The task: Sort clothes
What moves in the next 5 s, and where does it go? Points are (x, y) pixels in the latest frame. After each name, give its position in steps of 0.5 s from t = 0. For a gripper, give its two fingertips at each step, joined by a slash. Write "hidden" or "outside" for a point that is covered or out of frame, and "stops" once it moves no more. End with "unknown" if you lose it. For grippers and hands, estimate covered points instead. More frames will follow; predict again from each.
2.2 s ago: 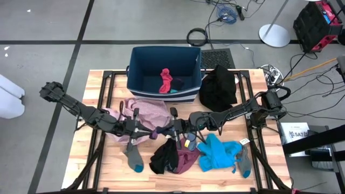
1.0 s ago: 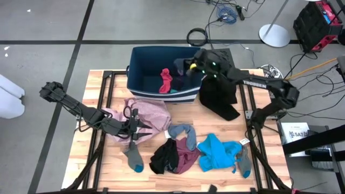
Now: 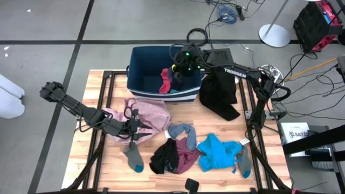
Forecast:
purple sock with teal toe: (172, 75) (165, 87) stops
gray sock with teal toe: (134, 158) (134, 158) (134, 158) (134, 158) (134, 158) (134, 158) (135, 159) (138, 160) (147, 151) (157, 142) (166, 133)
robot's left gripper: (152, 129)/(152, 134) (152, 129)/(152, 134) (152, 129)/(152, 134) (151, 134)/(150, 139) (145, 144)/(144, 148) (137, 157)/(136, 161) (137, 158)/(136, 161) (141, 159)/(141, 159) (151, 143)/(151, 143) (160, 131)/(160, 131) (161, 129)/(161, 129)
robot's right gripper: (171, 69)/(172, 68) (173, 70)/(176, 63) (185, 82)/(187, 75) (184, 128)/(183, 119) (186, 142)/(186, 133) (187, 141)/(187, 133) (186, 140)/(186, 131) (184, 141)/(184, 132) (174, 144)/(174, 135) (166, 135)/(167, 125) (164, 132)/(165, 127)

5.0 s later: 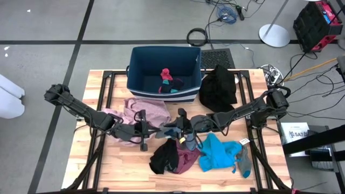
gray sock with teal toe: (166, 133) (167, 132) (173, 98) (178, 70) (181, 72) (185, 73) (183, 86) stops
robot's left gripper: (161, 129)/(161, 129) (159, 129)/(160, 135) (155, 128)/(155, 135) (157, 129)/(158, 136) stops
robot's right gripper: (164, 132)/(165, 127) (165, 129)/(165, 129) (175, 106)/(175, 106) (176, 63)/(176, 63) (176, 65)/(177, 64) (182, 72)/(185, 67) (187, 71)/(190, 65) (199, 110)/(201, 102) (228, 151)/(232, 145) (244, 160)/(249, 155) (242, 158)/(247, 155)

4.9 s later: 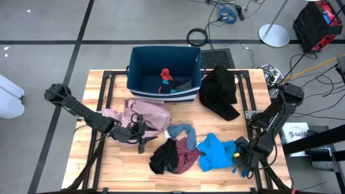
gray and teal sock with white tag: (244, 161) (246, 161) (243, 153) (204, 112) (182, 76) (179, 67) (179, 77) (178, 82) stops
robot's left gripper: (157, 131)/(158, 137) (158, 130)/(158, 137) (159, 123)/(159, 131) (166, 117)/(166, 124) (168, 118)/(167, 125) (168, 117)/(167, 124) (169, 113)/(168, 121) (170, 117)/(170, 124) (169, 112)/(169, 118) (168, 115)/(167, 122) (168, 115)/(167, 122)
robot's right gripper: (241, 159)/(246, 155) (244, 160)/(244, 160) (244, 147)/(244, 147) (207, 112)/(207, 112) (182, 65)/(182, 65) (181, 66)/(181, 65) (182, 64)/(185, 57) (187, 104)/(187, 95) (178, 141)/(175, 132) (173, 147)/(170, 139) (172, 139)/(172, 139)

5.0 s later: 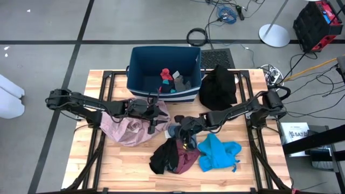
small black garment: (164, 157) (164, 157) (164, 157) (165, 156) (165, 151) (166, 145) (167, 143) (170, 136) (201, 109) (220, 93) (215, 96)
maroon garment: (184, 156) (184, 156) (184, 156) (184, 155) (183, 154) (182, 153) (182, 151) (181, 148) (180, 146) stops
robot's left gripper: (168, 115)/(167, 122) (162, 140)/(160, 146) (163, 144)/(162, 150) (166, 143)/(165, 149) (171, 145)/(171, 146) (169, 134)/(169, 134) (170, 133)/(170, 133) (163, 127)/(163, 132) (156, 119)/(155, 127) stops
robot's right gripper: (172, 139)/(172, 139) (179, 139)/(179, 137) (180, 140)/(179, 136) (180, 140)/(179, 136) (179, 140)/(178, 137) (173, 143)/(170, 135) (167, 139)/(166, 129) (171, 127)/(171, 127) (198, 96)/(198, 96) (228, 68)/(228, 68) (218, 90)/(218, 90)

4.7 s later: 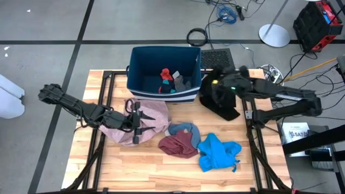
small black garment: (220, 93) (211, 98) stops
slate blue sock: (185, 133) (185, 133) (185, 133) (185, 133) (185, 133) (185, 133) (185, 133) (188, 122) (189, 117) (191, 113) (185, 92)
robot's left gripper: (156, 119)/(156, 127) (156, 120)/(155, 127) (156, 120)/(155, 128) (169, 126)/(169, 134) (186, 121)/(186, 127) (188, 120)/(187, 125) (188, 123)/(188, 124) (190, 117)/(190, 118) (188, 118)/(188, 119) (177, 120)/(177, 124) (164, 116)/(164, 120)
robot's right gripper: (219, 73)/(219, 73) (217, 94)/(218, 94) (214, 92)/(219, 88) (211, 100)/(216, 94) (203, 129)/(204, 121) (204, 132)/(205, 124) (205, 131)/(206, 123) (199, 124)/(201, 117) (190, 120)/(191, 117) (194, 110)/(194, 110) (193, 78)/(193, 78)

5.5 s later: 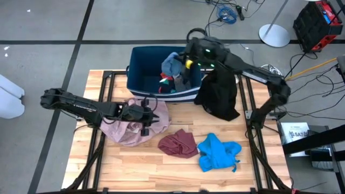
slate blue sock: (172, 66) (172, 67) (179, 77) (179, 80) stops
light pink shirt: (136, 121) (136, 121) (136, 121) (136, 121) (136, 121) (136, 121) (136, 121) (141, 126) (150, 137) (146, 141) (145, 142)
robot's left gripper: (159, 117)/(159, 121) (158, 120)/(158, 123) (158, 120)/(158, 123) (157, 122)/(157, 126) (159, 116)/(158, 122) (164, 113)/(163, 124) (162, 123)/(160, 131) (161, 125)/(161, 125) (148, 118)/(148, 118) (127, 141)/(127, 141) (130, 163)/(130, 163)
robot's right gripper: (173, 56)/(173, 56) (172, 59)/(172, 58) (173, 64)/(175, 60) (182, 70)/(184, 63) (188, 83)/(189, 75) (194, 82)/(196, 75) (197, 84)/(199, 76) (203, 81)/(205, 73) (210, 84)/(213, 76) (210, 99)/(211, 92) (209, 128)/(210, 122)

